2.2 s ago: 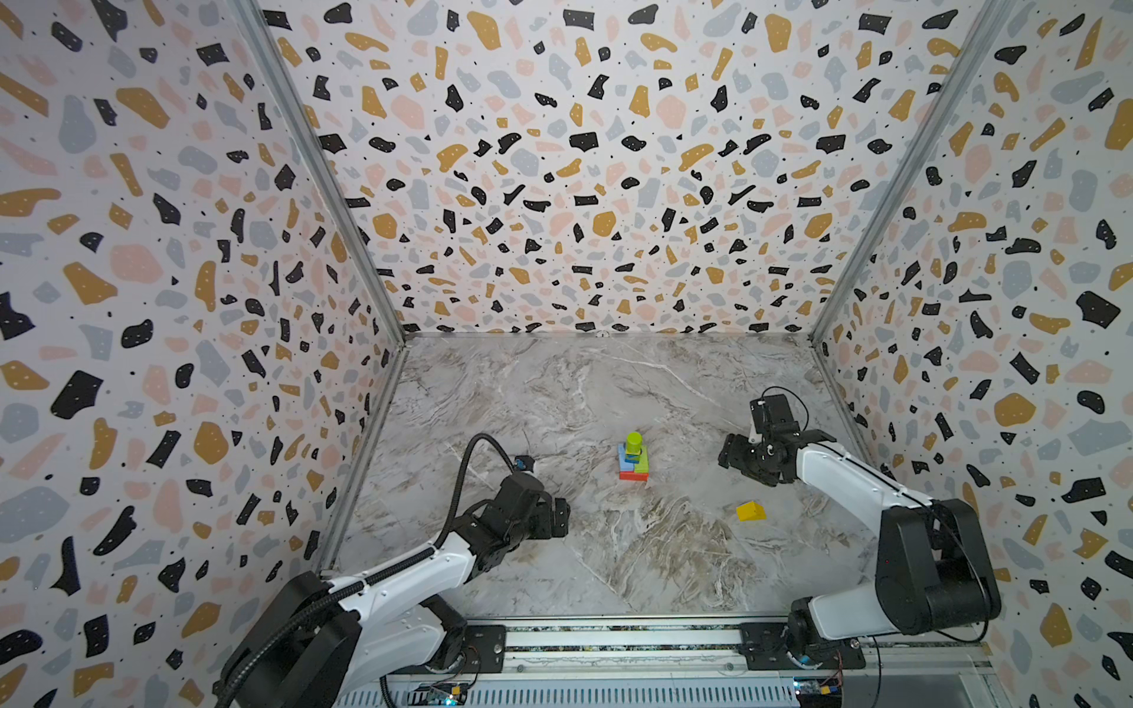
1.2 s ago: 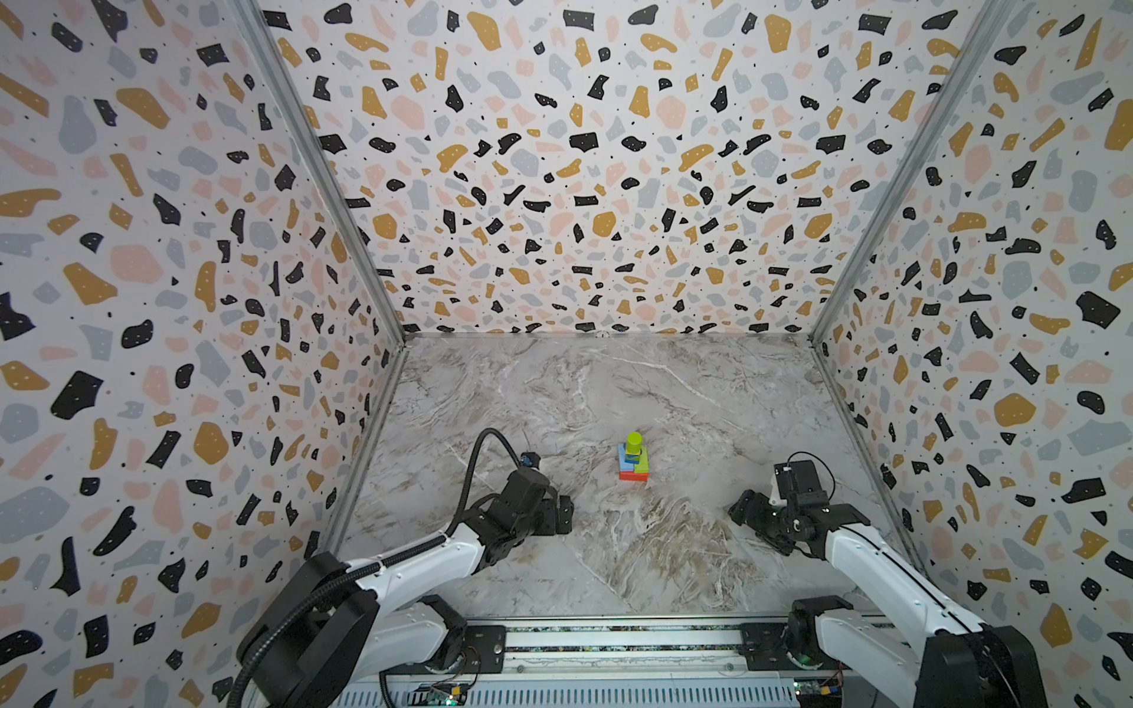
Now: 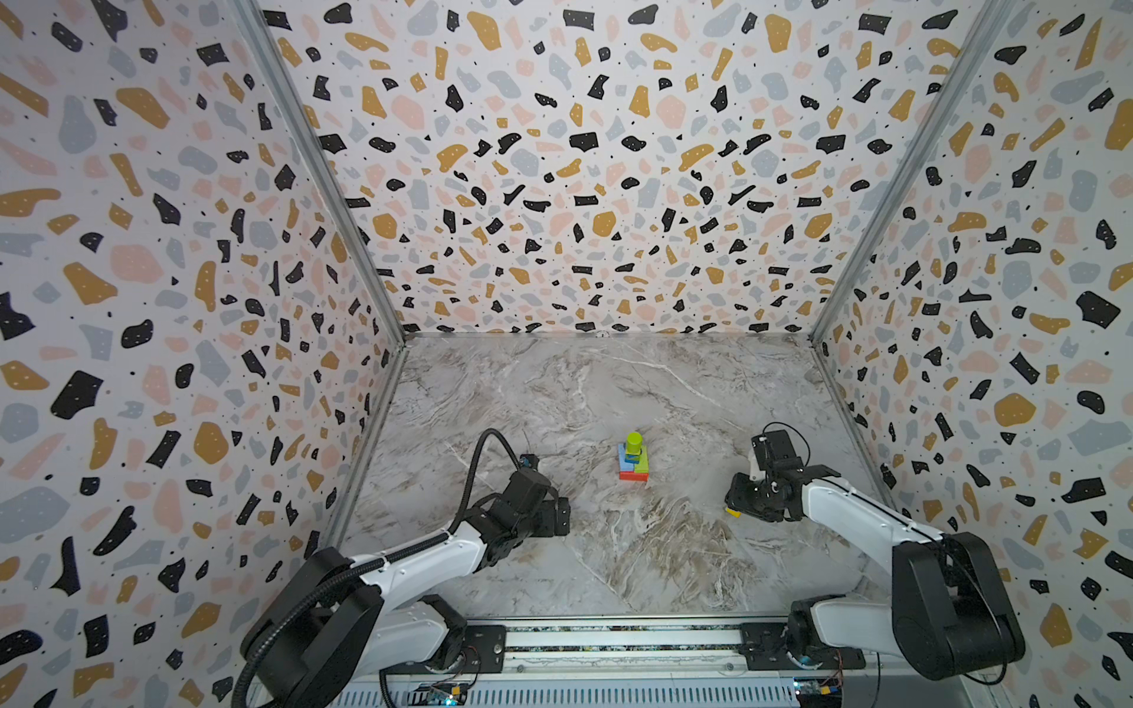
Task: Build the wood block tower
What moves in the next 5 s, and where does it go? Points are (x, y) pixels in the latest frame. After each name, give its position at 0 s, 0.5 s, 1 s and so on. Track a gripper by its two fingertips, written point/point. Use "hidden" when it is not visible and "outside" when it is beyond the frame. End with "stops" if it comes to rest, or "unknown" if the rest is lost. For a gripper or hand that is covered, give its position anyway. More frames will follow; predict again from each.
yellow wedge block: (736, 508) (733, 506) (730, 505) (729, 496) (725, 464) (704, 433) (678, 427) (654, 431) (635, 434) stops
robot's left gripper: (527, 508)/(568, 507) (527, 507)/(568, 506) (527, 506)/(569, 505) (528, 506)/(569, 505) (531, 497)/(572, 496) (533, 470)/(576, 470) (524, 458)/(570, 461) (509, 459)/(556, 461) stops
robot's right gripper: (727, 496)/(745, 503) (722, 497)/(739, 503) (720, 493)/(738, 499) (727, 493)/(740, 497) (716, 459)/(729, 461) (698, 422)/(712, 422) (658, 422)/(671, 419) (627, 429)/(640, 425) (626, 433)/(638, 428) stops

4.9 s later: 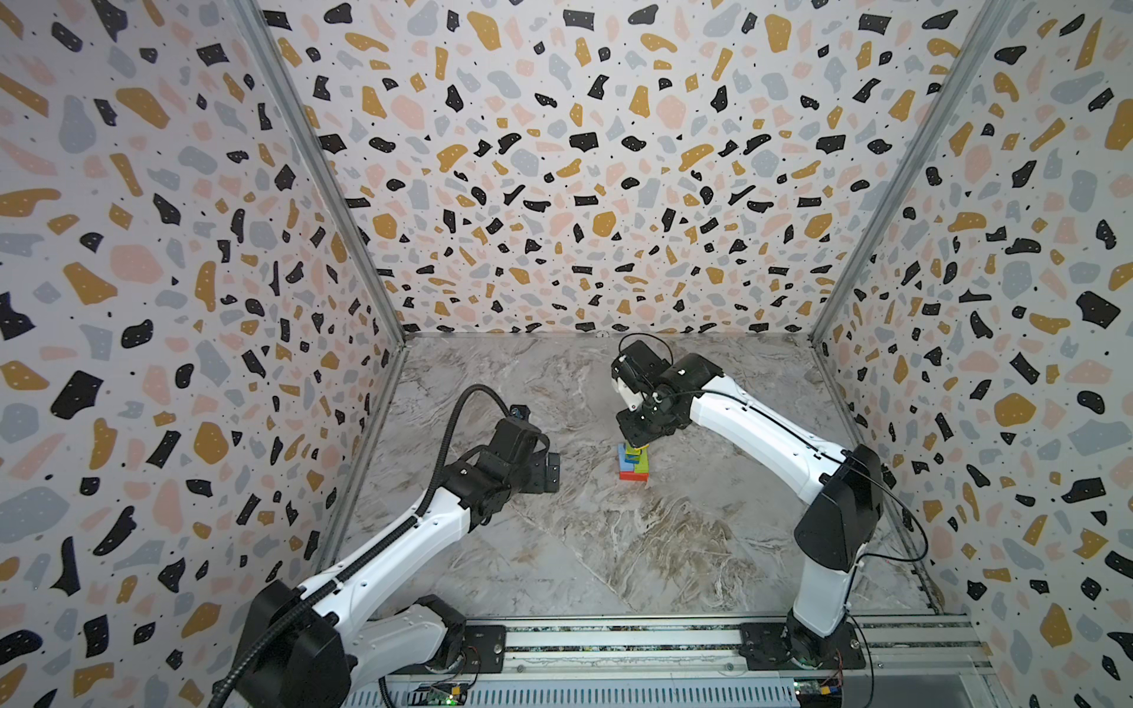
robot's left gripper: (509, 462)/(555, 463) (511, 461)/(556, 463) (511, 461)/(556, 462) (511, 461)/(557, 462) (512, 461)/(557, 463) (512, 461)/(557, 464) (500, 450)/(547, 450) (456, 430)/(507, 421) (414, 456)/(463, 441) (411, 446)/(457, 433) (411, 435)/(455, 421)
robot's right gripper: (627, 439)/(639, 433) (627, 442)/(640, 436) (627, 441)/(640, 435) (627, 439)/(639, 434) (626, 439)/(640, 434) (625, 439)/(642, 432) (642, 403)/(662, 396) (721, 427)/(762, 425) (746, 453)/(795, 461) (754, 459)/(803, 467) (746, 453)/(794, 457)

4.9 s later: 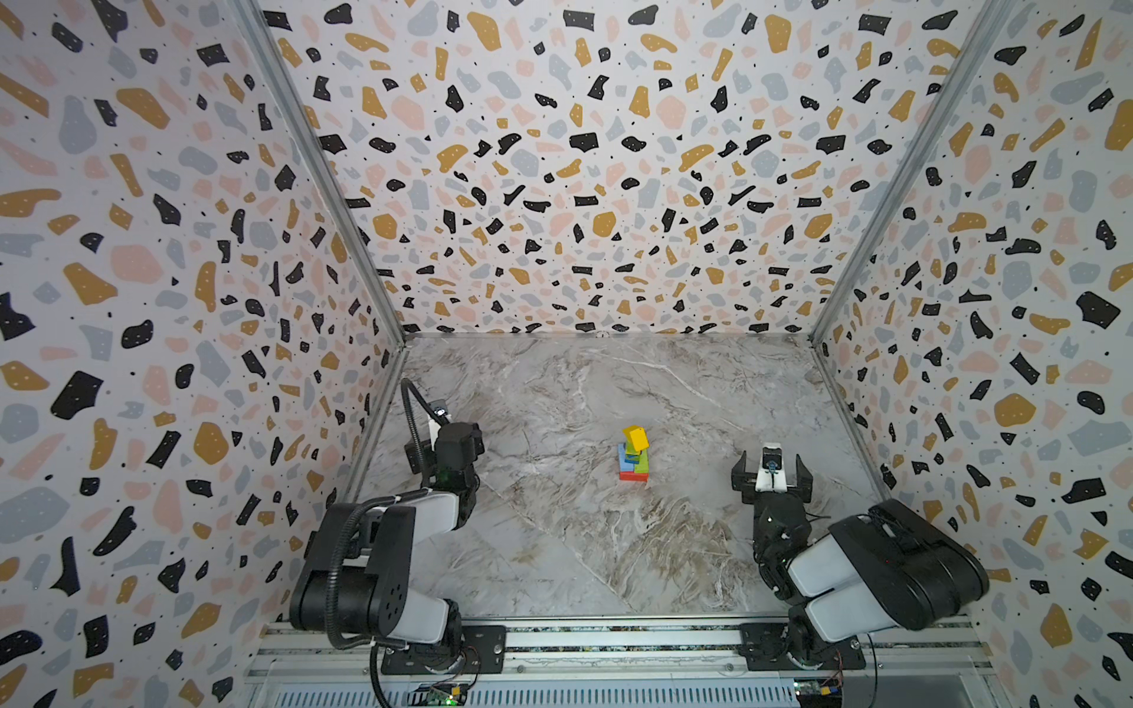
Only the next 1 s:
robot's right gripper: (748, 449)/(797, 454) (757, 438)/(806, 442) (749, 423)/(795, 425)

